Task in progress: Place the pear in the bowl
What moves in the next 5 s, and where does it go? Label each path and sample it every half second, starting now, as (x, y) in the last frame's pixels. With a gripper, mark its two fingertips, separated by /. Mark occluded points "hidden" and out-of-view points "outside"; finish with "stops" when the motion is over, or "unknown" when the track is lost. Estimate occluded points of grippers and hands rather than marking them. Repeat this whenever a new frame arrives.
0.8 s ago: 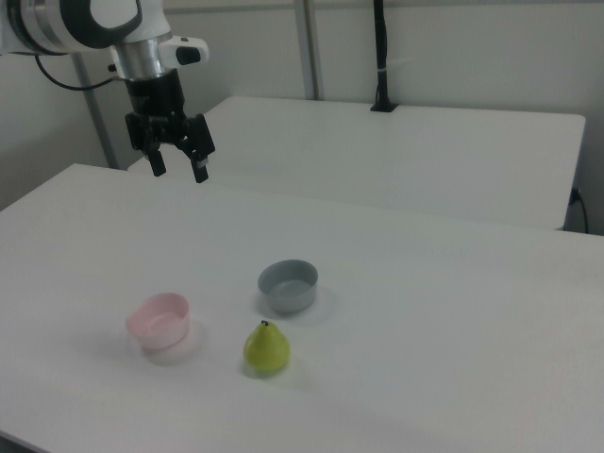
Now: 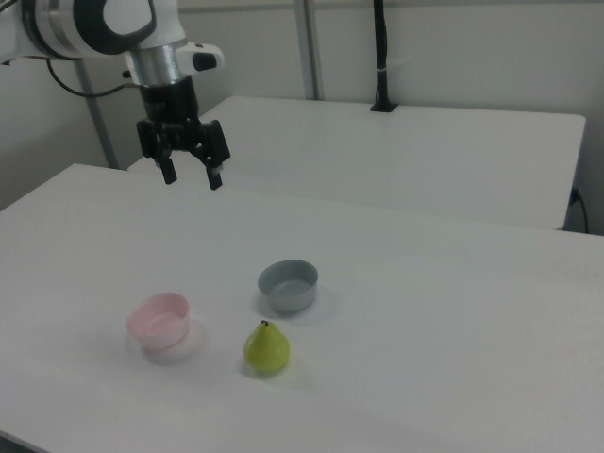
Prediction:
green pear: (266, 348) (266, 348) (266, 348) (267, 348) (269, 347) (267, 332) (250, 294) (194, 273) (137, 253) (146, 291) (152, 301)
gripper: (216, 188)/(175, 183) (254, 242)/(204, 238) (273, 303)/(224, 299) (284, 335)/(237, 331) (288, 346)/(251, 344) (289, 343)/(252, 341) (273, 287)/(233, 285) (222, 240)/(183, 237) (153, 250)/(118, 248) (160, 292)/(127, 290) (173, 303)/(141, 301)

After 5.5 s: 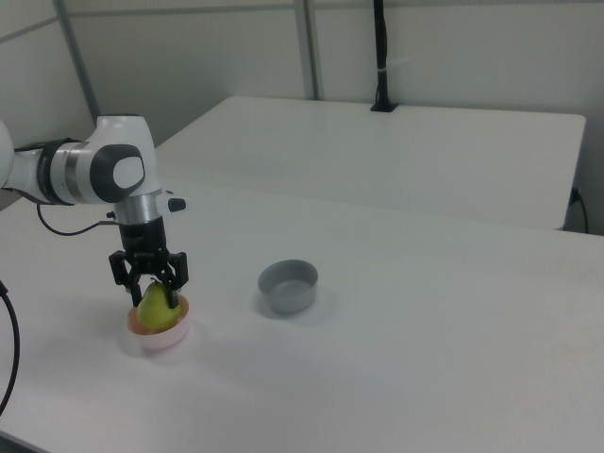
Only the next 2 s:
gripper: (173, 306)/(141, 304) (176, 304)/(137, 302) (180, 266)/(139, 263) (207, 202)/(166, 196) (223, 179)/(181, 172)

